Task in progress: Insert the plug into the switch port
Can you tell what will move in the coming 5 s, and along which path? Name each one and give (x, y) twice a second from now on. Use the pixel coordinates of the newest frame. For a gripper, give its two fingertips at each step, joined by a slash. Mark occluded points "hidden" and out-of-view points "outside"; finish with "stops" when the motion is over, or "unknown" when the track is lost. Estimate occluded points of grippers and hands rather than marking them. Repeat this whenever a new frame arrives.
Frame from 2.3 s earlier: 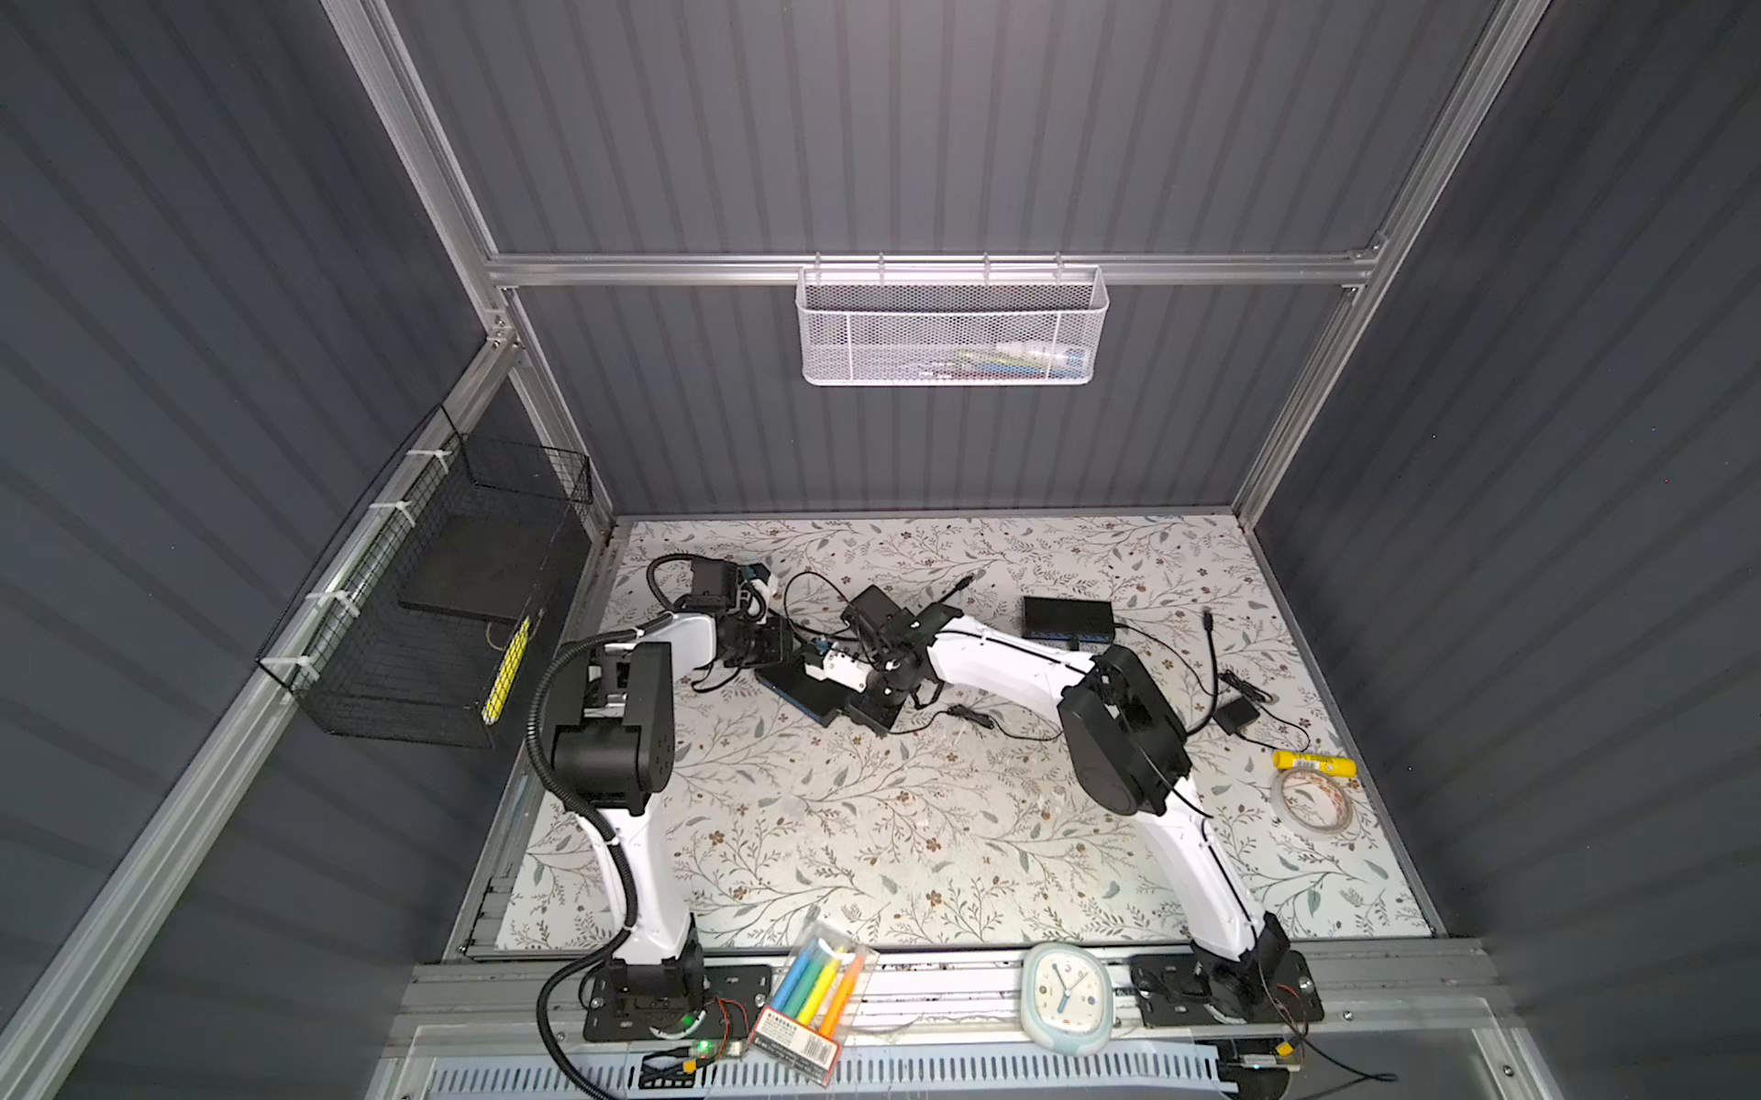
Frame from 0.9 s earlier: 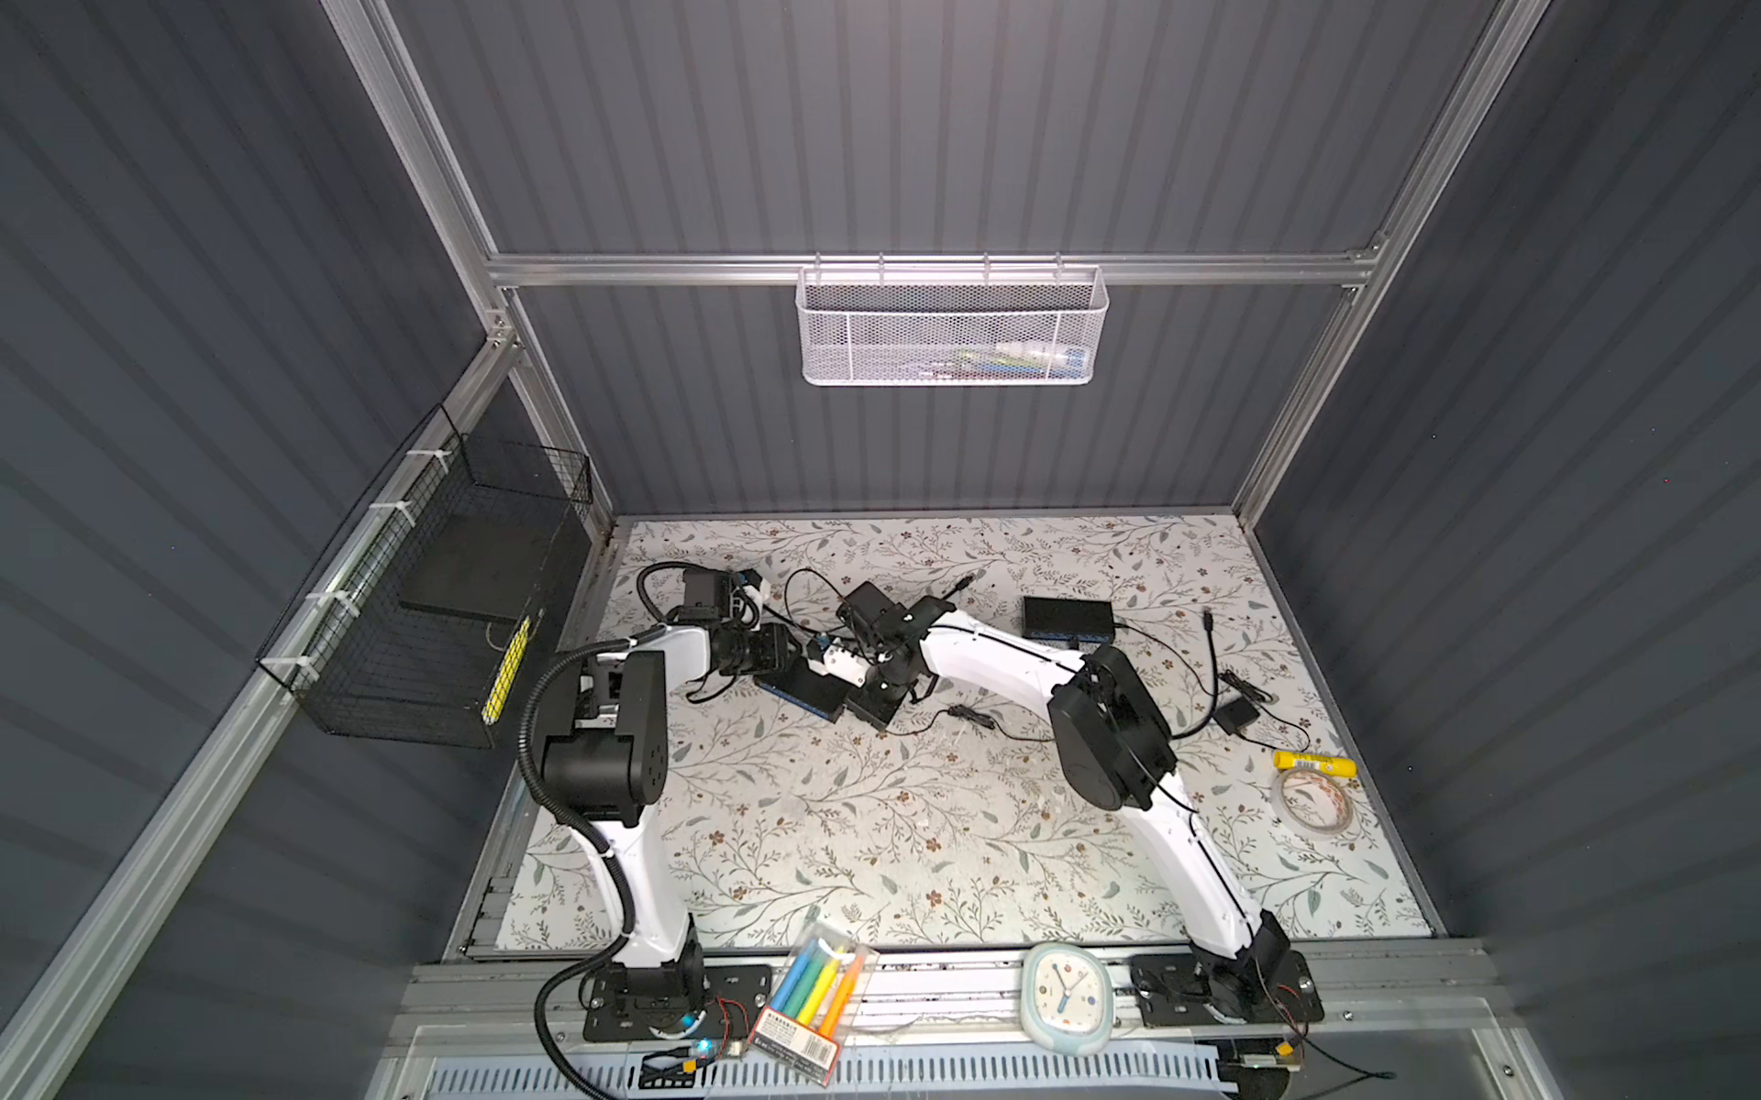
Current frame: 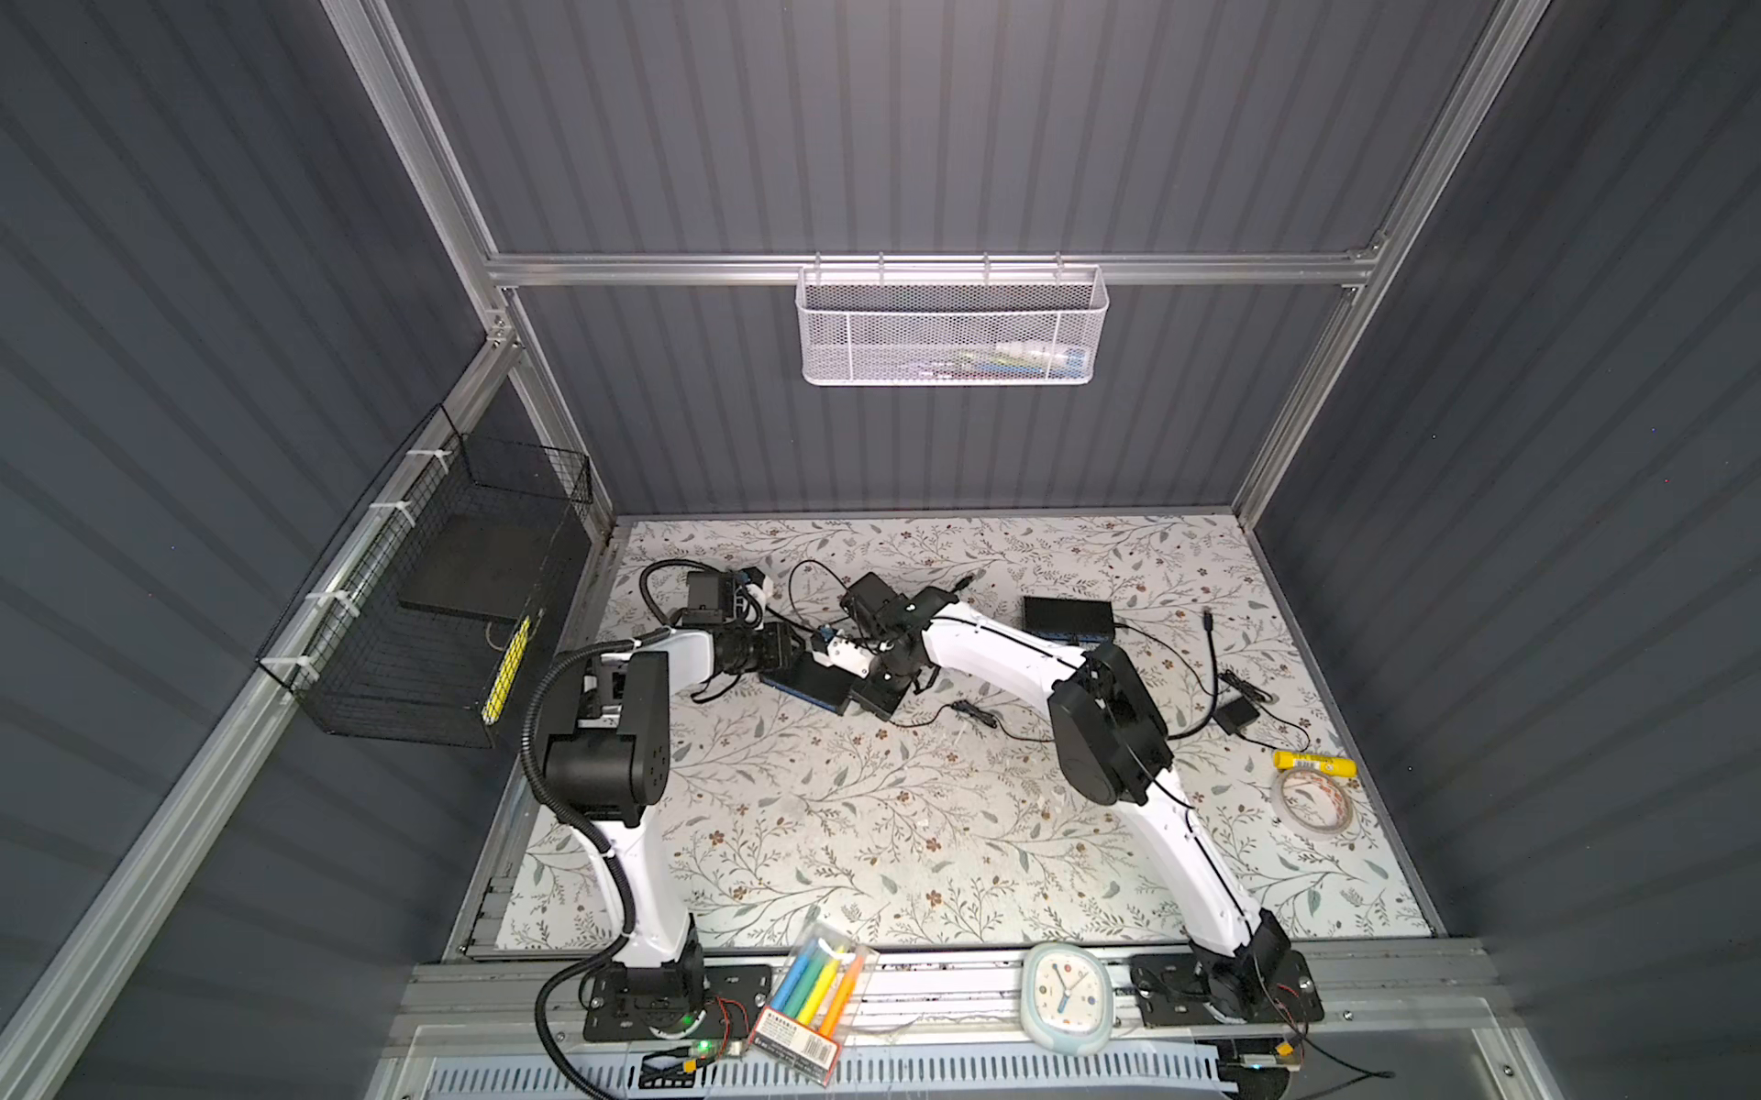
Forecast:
black network switch: (814, 676) (820, 668) (823, 668) (823, 665) (823, 663) (832, 680) (839, 698) stops
robot's left gripper: (782, 650)/(806, 647) (785, 648)/(809, 645) (791, 646)/(817, 644) (792, 645)/(817, 643) (792, 644)/(817, 642) (795, 655)/(821, 653) (792, 698)/(821, 691) (791, 726)/(822, 715) (767, 679)/(801, 668) (779, 715)/(810, 706) (786, 720)/(815, 710)
robot's right gripper: (864, 706)/(864, 706) (867, 699)/(867, 699) (871, 698)/(871, 698) (869, 696)/(869, 696) (870, 694)/(870, 694) (877, 704)/(877, 704) (893, 721)/(895, 718) (895, 692)/(902, 681) (920, 677)/(927, 668) (931, 702)/(938, 689) (915, 704)/(919, 692)

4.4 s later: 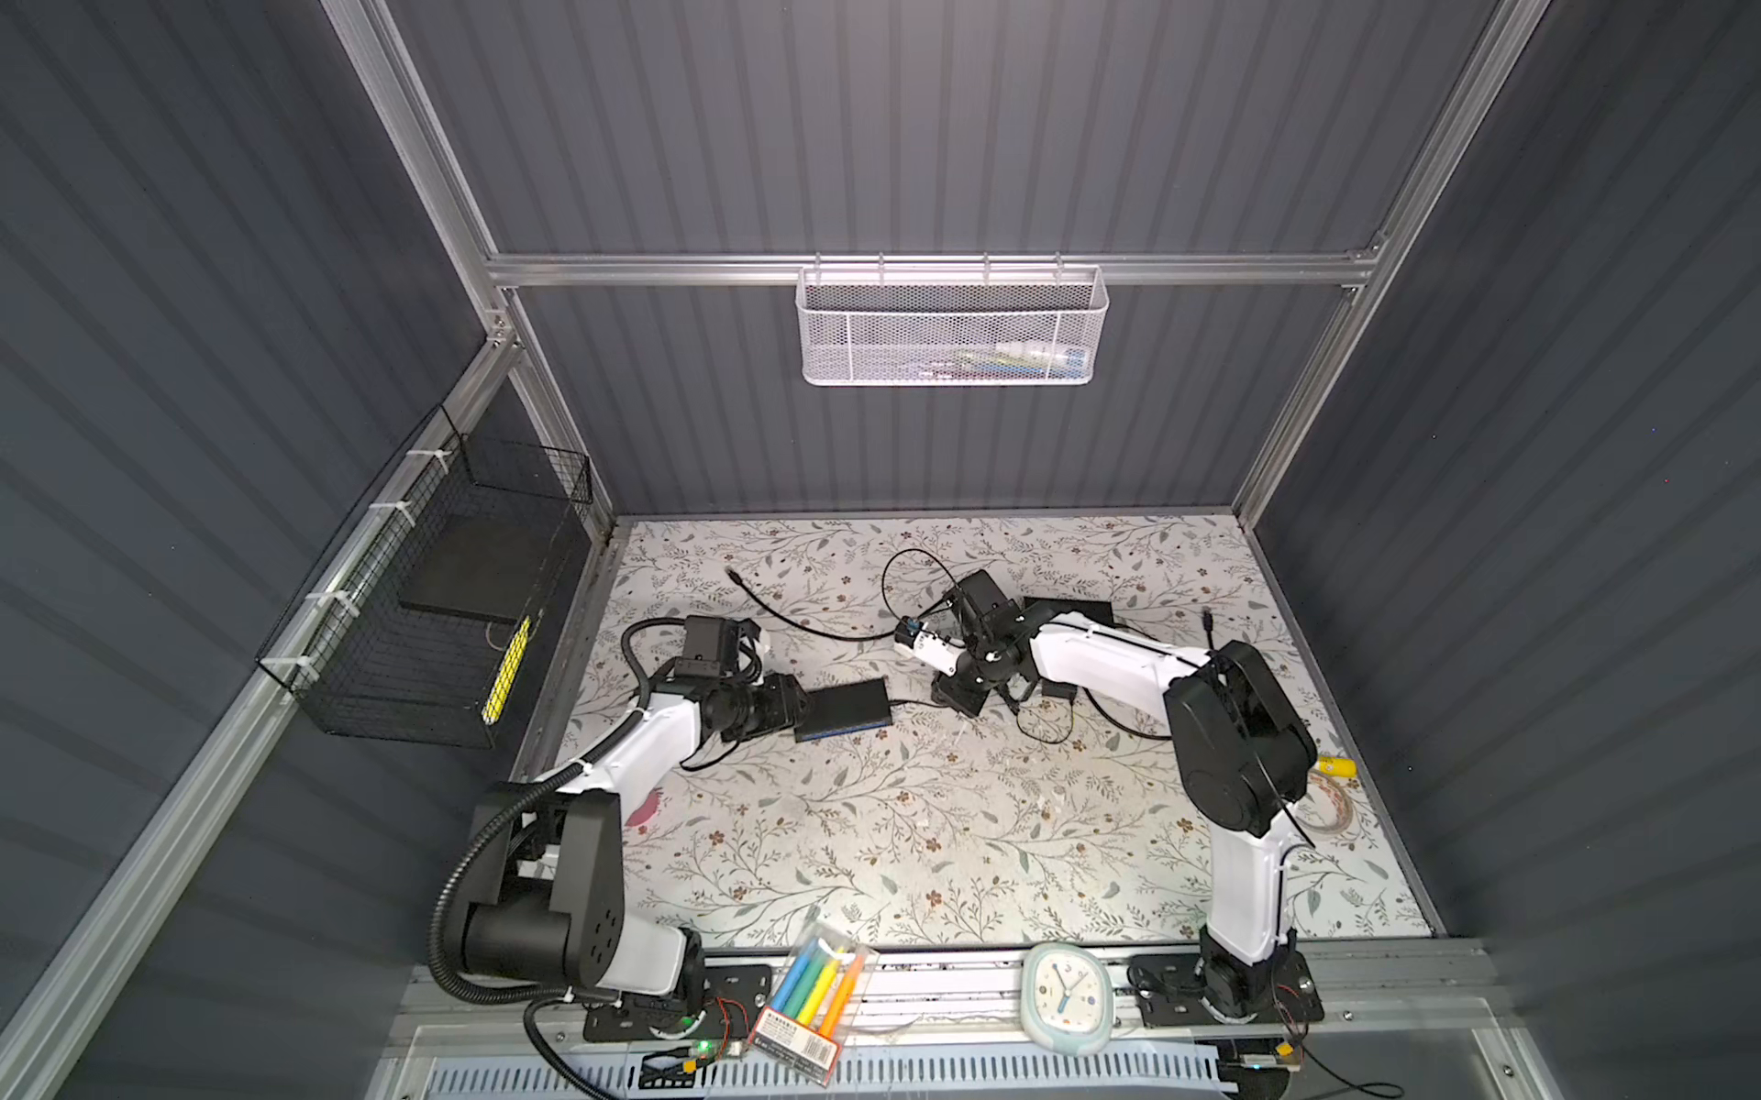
robot's right gripper: (933, 702)/(940, 690) (918, 707)/(922, 695) (905, 708)/(908, 696) (900, 717)/(903, 708) (903, 702)/(906, 691) (911, 701)/(913, 688) (913, 701)/(914, 694) (908, 703)/(909, 700) (907, 720)/(908, 711) stops

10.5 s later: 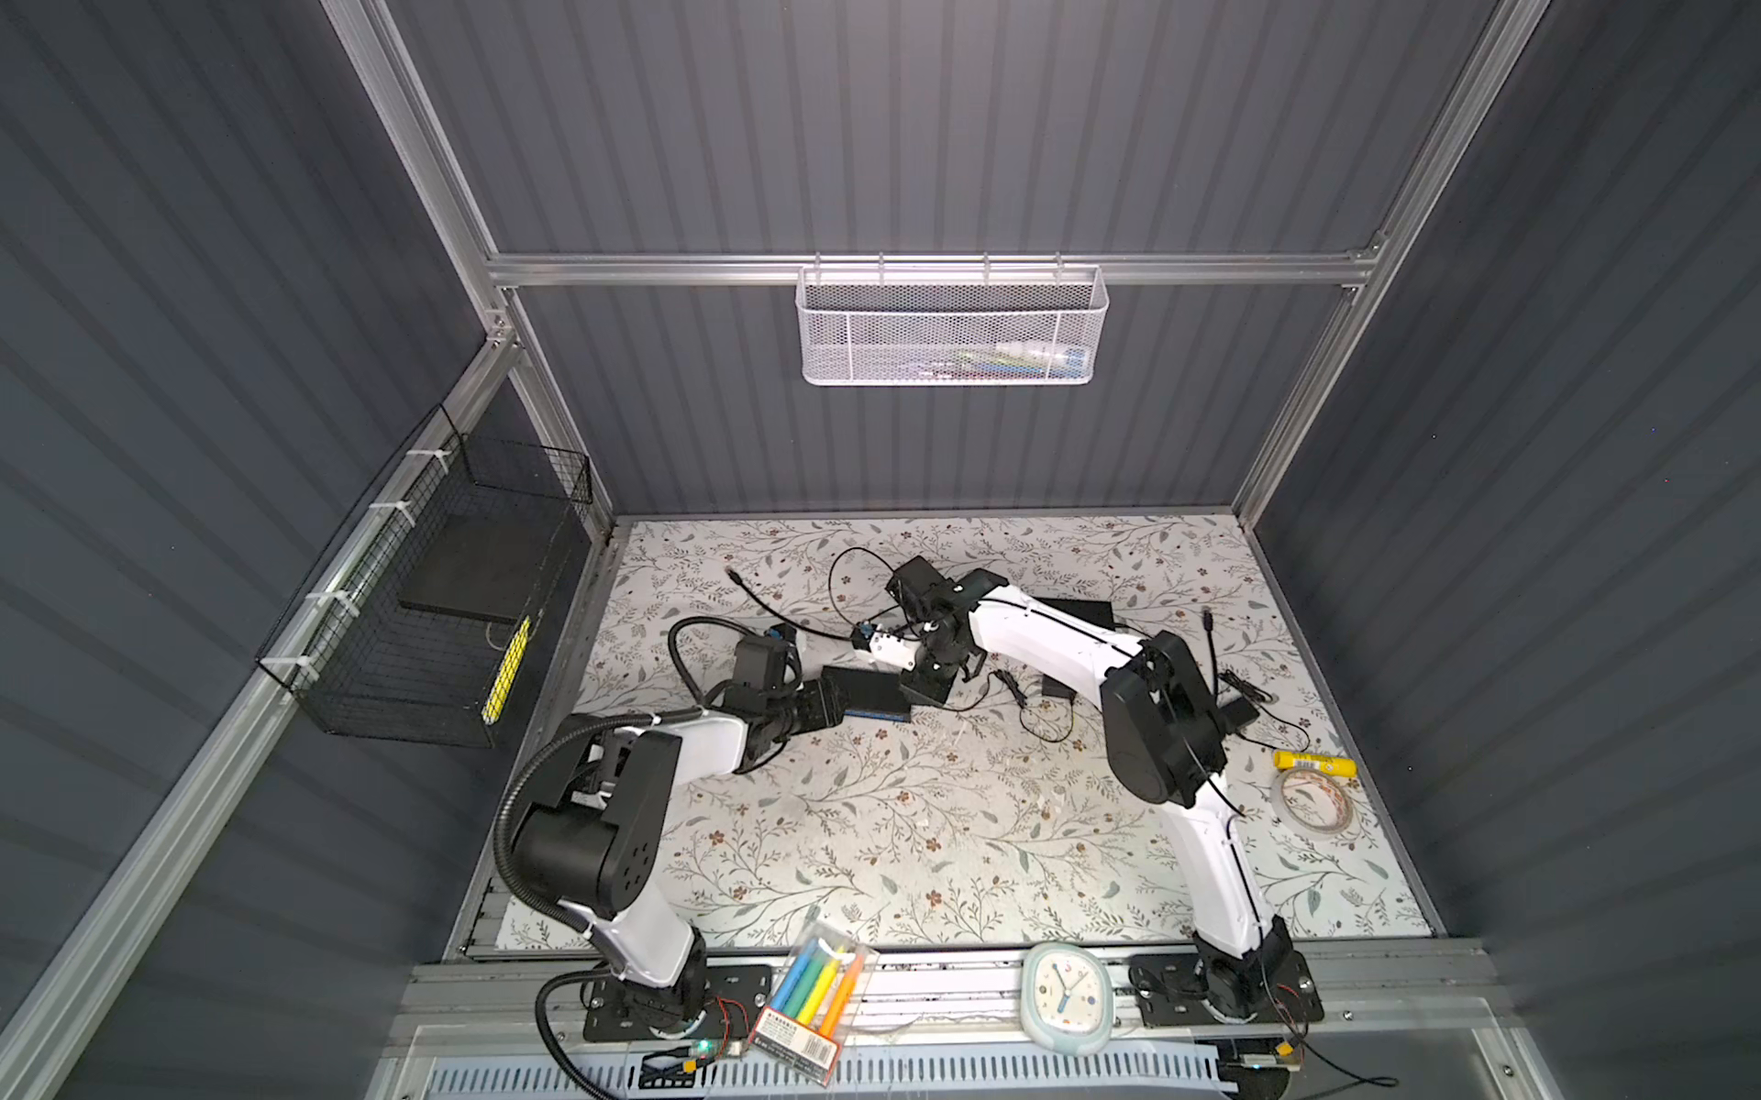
black ethernet cable: (850, 635) (850, 635) (850, 635) (850, 635) (851, 636) (853, 638) (844, 620) (901, 722) (916, 770) stops
robot's left gripper: (813, 704)/(845, 696) (758, 619)/(803, 600) (737, 606)/(773, 579) (732, 589)/(758, 567) (743, 587)/(756, 575) (752, 583)/(753, 583) (737, 544)/(737, 544) (777, 609)/(778, 608) (801, 686)/(802, 685) stops
robot's right gripper: (911, 702)/(915, 692) (940, 668)/(948, 658) (933, 680)/(940, 672) (911, 674)/(915, 669) (903, 673)/(906, 670) (901, 670)/(903, 668) (913, 664)/(915, 663) (938, 627)/(944, 620) (867, 725)/(872, 716) (832, 740)/(837, 730) (826, 735)/(828, 732)

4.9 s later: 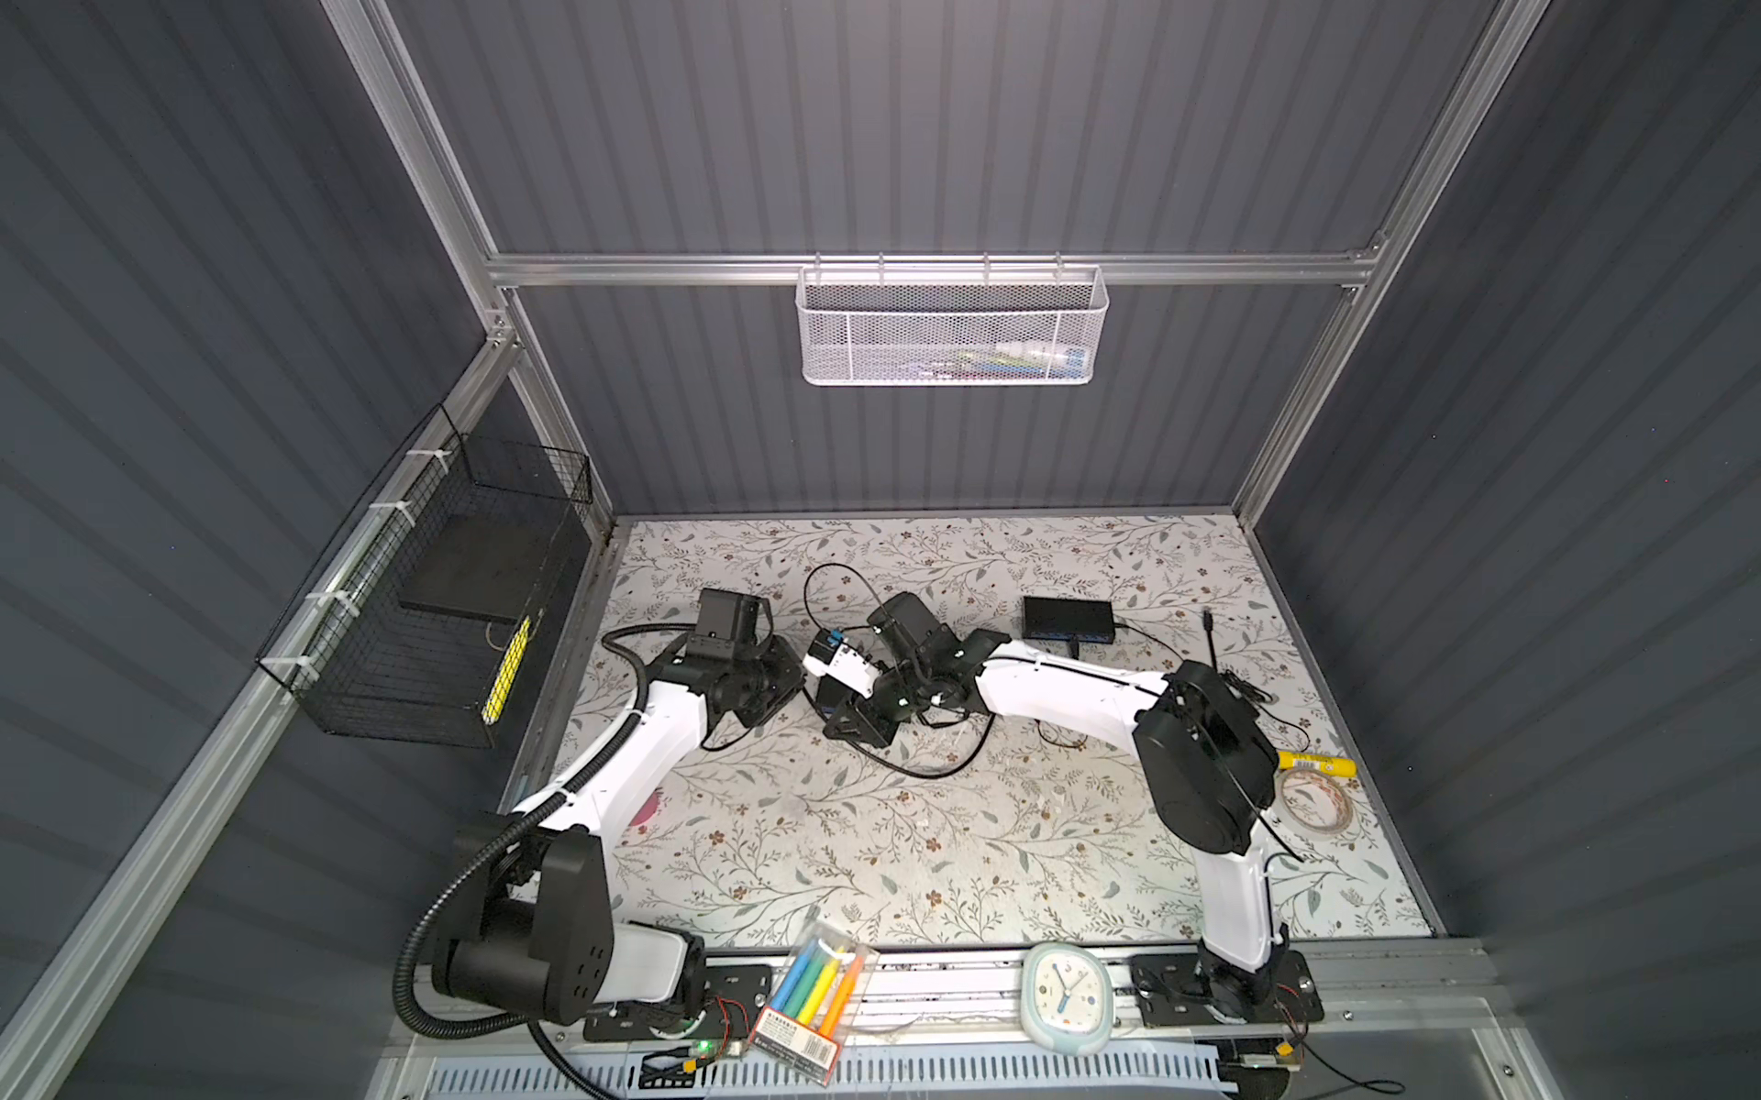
robot's left gripper: (802, 681)/(803, 680) (794, 687)/(802, 678) (728, 662)/(749, 641) (779, 663)/(796, 645) (793, 655)/(801, 646) (794, 654)/(799, 650) (783, 667)/(788, 662) (783, 683)/(787, 677) stops
robot's right gripper: (825, 736)/(828, 729) (828, 736)/(828, 735) (846, 748)/(846, 747) (853, 744)/(854, 743) (853, 745)/(853, 744) (854, 741)/(854, 740) (860, 719)/(866, 708) (803, 713)/(811, 693) (787, 709)/(795, 690) stops

